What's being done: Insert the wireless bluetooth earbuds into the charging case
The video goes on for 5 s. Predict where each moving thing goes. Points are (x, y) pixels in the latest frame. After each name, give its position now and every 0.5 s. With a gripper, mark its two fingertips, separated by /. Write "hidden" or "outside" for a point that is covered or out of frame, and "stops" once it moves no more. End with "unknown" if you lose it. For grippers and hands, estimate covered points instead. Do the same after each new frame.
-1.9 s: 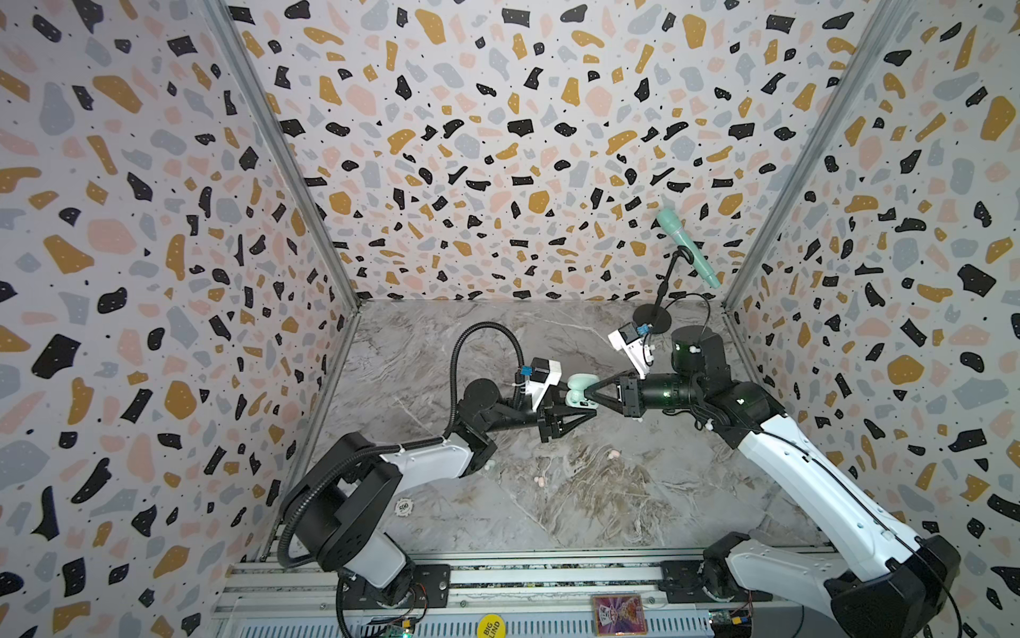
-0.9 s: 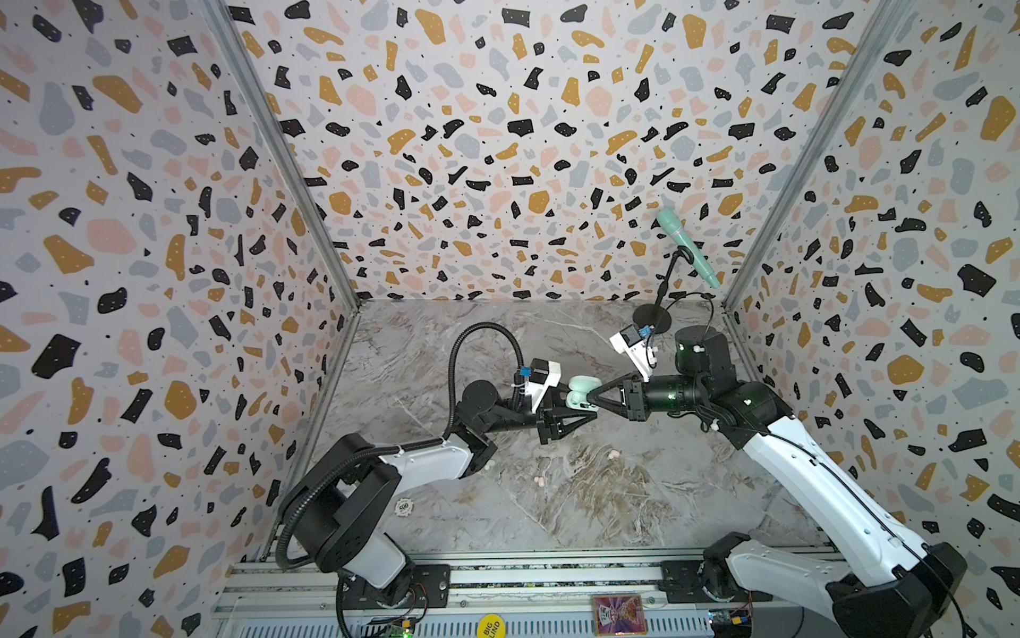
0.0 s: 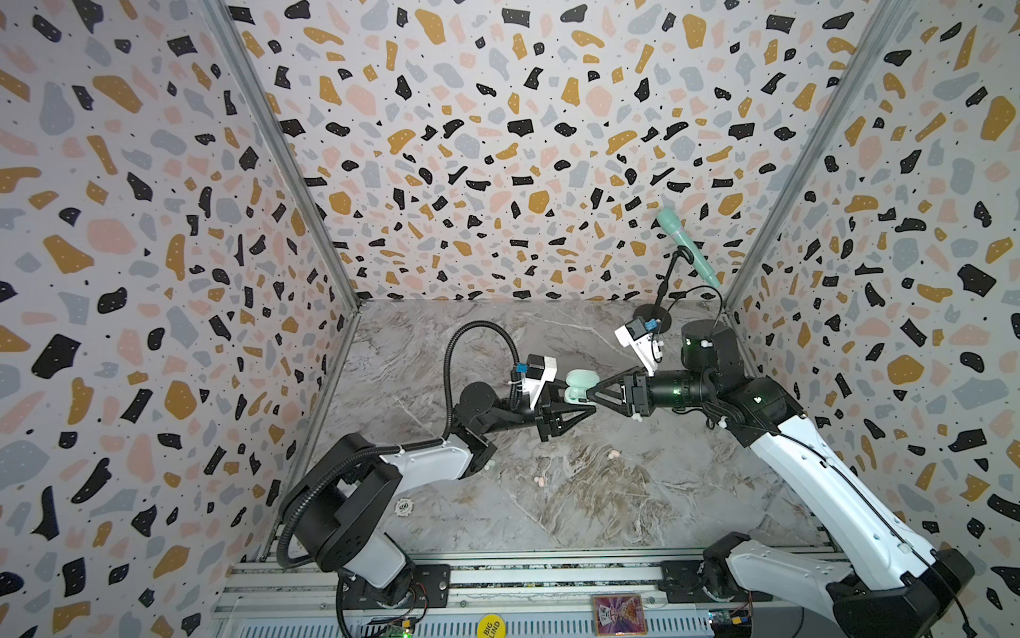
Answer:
mint green charging case: (580, 386) (554, 382) (519, 362) (489, 339) (474, 331) (468, 326) stops
robot's left gripper: (592, 394)/(595, 410) (570, 393)/(575, 408) (526, 362)/(533, 375) (497, 342)/(506, 351) (481, 332)/(491, 340) (475, 330)/(486, 336) stops
robot's right gripper: (590, 397)/(598, 391) (598, 403)/(608, 395) (556, 467)/(571, 454) (517, 482)/(536, 467) (488, 469)/(503, 460) (480, 473)/(495, 463) (474, 477)/(488, 464) (462, 483)/(477, 467) (465, 477)/(482, 466) (470, 465)/(485, 460) (469, 467)/(484, 463)

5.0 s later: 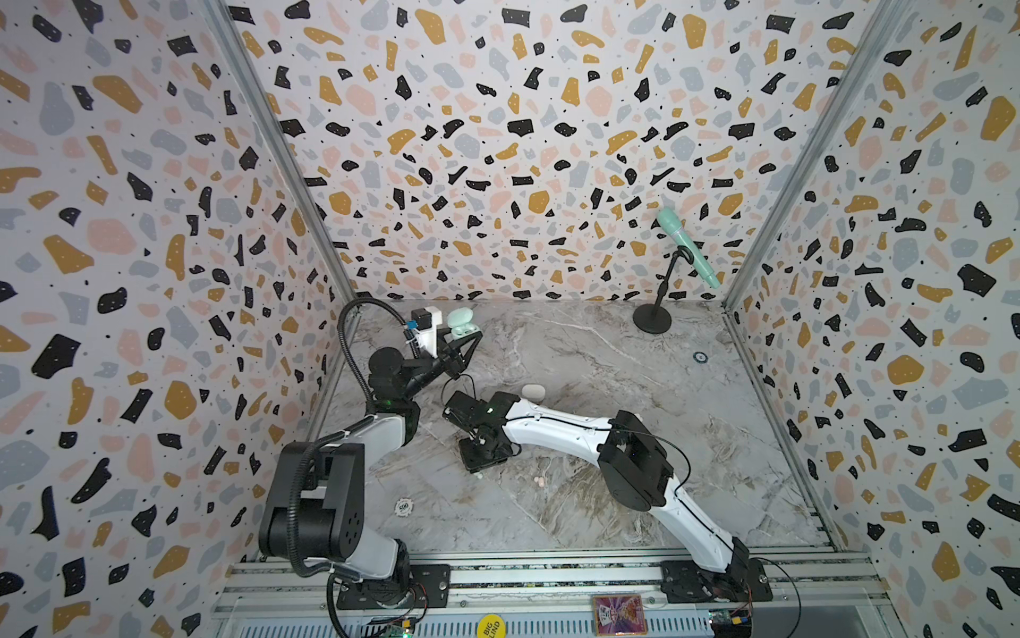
mint green charging case: (462, 322) (460, 321) (457, 321) (457, 321) (457, 321) (468, 323) (495, 334) (523, 347) (542, 357) (555, 367) (558, 370)
robot's left gripper: (469, 327)/(480, 334) (466, 325)/(477, 332) (466, 324)/(477, 331) (467, 324)/(477, 331) (467, 324)/(477, 331) (474, 326)/(484, 334) (503, 340)/(512, 349) (530, 352)/(538, 363) (550, 361)/(557, 374) (565, 371)/(571, 386) (567, 372)/(573, 387)
robot's right gripper: (469, 467)/(484, 463) (470, 468)/(483, 464) (468, 472)/(481, 469) (472, 475)/(480, 472) (473, 473)/(479, 471) (494, 474)/(500, 472) (535, 442)/(541, 441) (564, 397)/(569, 397) (565, 384)/(569, 385) (561, 370)/(565, 370) (549, 376)/(553, 376)

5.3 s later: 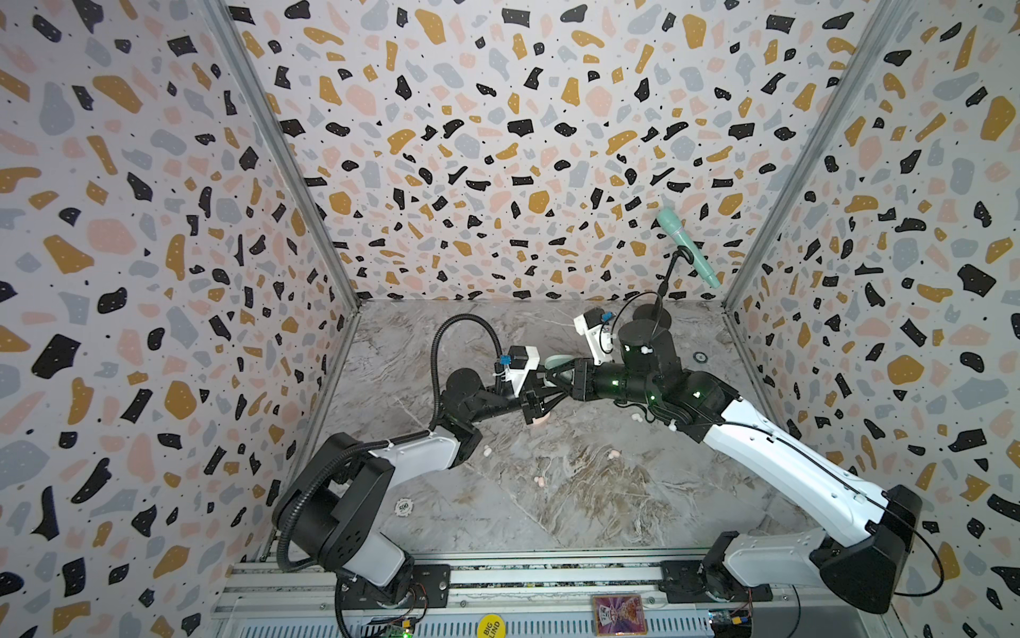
robot's left gripper: (568, 373)/(574, 388) (569, 372)/(574, 388) (569, 373)/(574, 388) (568, 373)/(574, 388) (568, 371)/(573, 387) (568, 371)/(573, 387) (568, 371)/(573, 387) (568, 372)/(574, 388) (568, 373)/(574, 388) (566, 372)/(575, 393) (534, 381)/(557, 409)
robot's right gripper: (549, 376)/(554, 376) (550, 375)/(555, 375) (546, 377)/(553, 376) (548, 376)/(560, 375) (562, 367)/(579, 366) (559, 344)/(574, 344) (561, 372)/(575, 371) (544, 371)/(570, 369) (543, 384)/(567, 382) (546, 384)/(570, 381) (595, 405)/(618, 406)

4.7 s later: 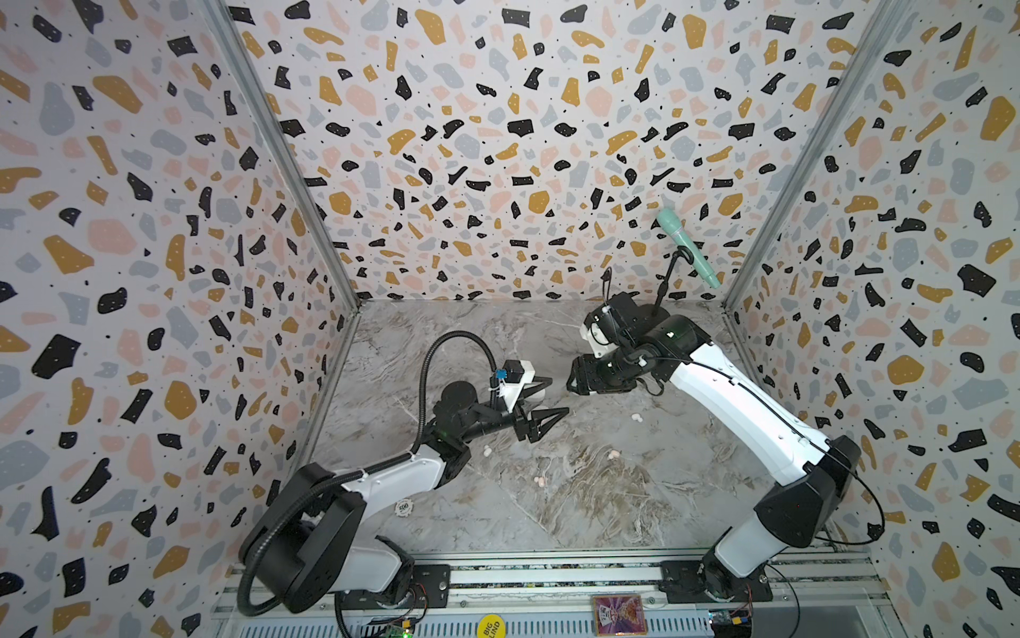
robot's left gripper: (552, 381)/(567, 409) (525, 383)/(551, 410) (521, 382)/(549, 408) (517, 378)/(547, 405) (490, 377)/(525, 394) (473, 381)/(508, 392) (470, 382)/(505, 393) (470, 383)/(505, 394) (473, 385)/(507, 397) (516, 400)/(545, 425) (556, 390)/(577, 425)
robot's right gripper: (569, 387)/(592, 387) (598, 428)/(620, 428) (592, 429)/(613, 428) (589, 432)/(619, 431) (564, 414)/(596, 409) (531, 423)/(560, 409) (523, 422)/(549, 407) (527, 420)/(545, 410) (533, 416)/(552, 407) (555, 395)/(576, 390) (568, 396)/(590, 393)

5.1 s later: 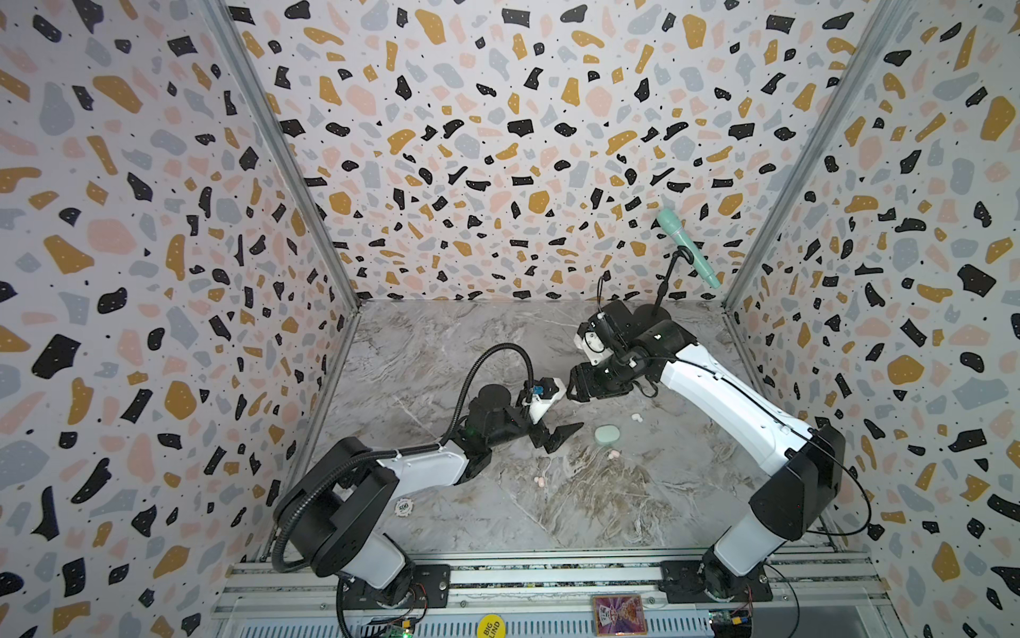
robot's left gripper: (562, 390)/(581, 425) (577, 387)/(591, 415) (580, 391)/(592, 414) (585, 391)/(596, 413) (585, 390)/(594, 409) (586, 393)/(594, 409) (585, 393)/(594, 411) (586, 393)/(594, 410) (586, 394)/(594, 411) (587, 394)/(594, 411) (581, 407)/(589, 423)
robot's right gripper: (568, 396)/(590, 392) (568, 400)/(591, 399) (566, 399)/(588, 398) (565, 400)/(587, 399) (564, 400)/(586, 399) (564, 401)/(586, 401) (565, 401)/(586, 401) (565, 401)/(586, 401) (565, 401)/(586, 402) (564, 398)/(594, 400) (587, 383)/(618, 387)

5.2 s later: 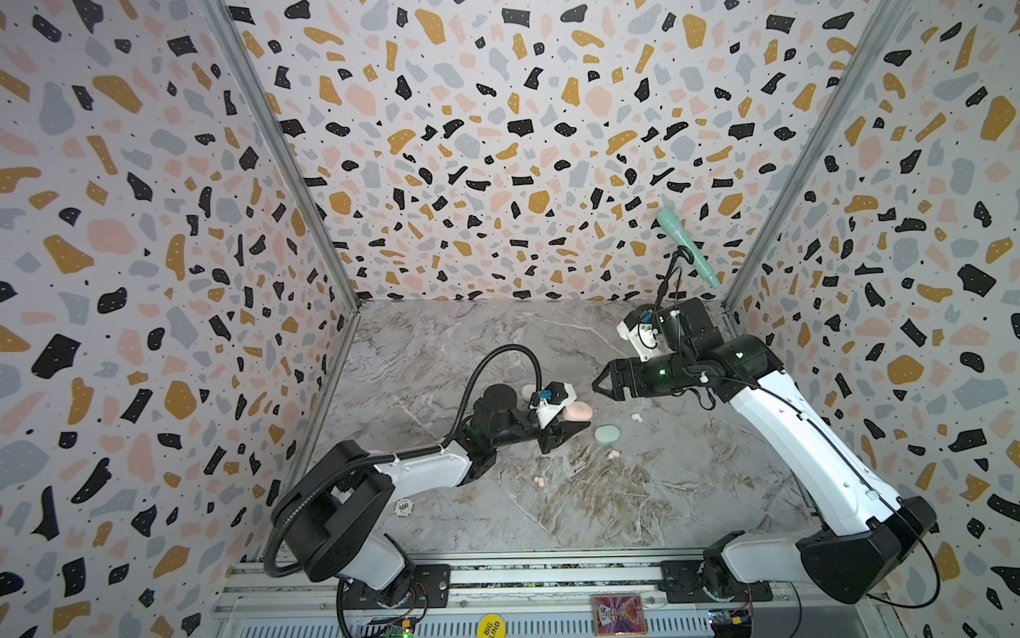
robot's right gripper: (594, 389)/(624, 386) (607, 420)/(627, 390) (589, 438)/(606, 405) (588, 438)/(605, 406) (588, 433)/(607, 403) (596, 413)/(620, 386) (603, 401)/(630, 389) (569, 416)/(594, 409) (562, 411)/(579, 408) stops

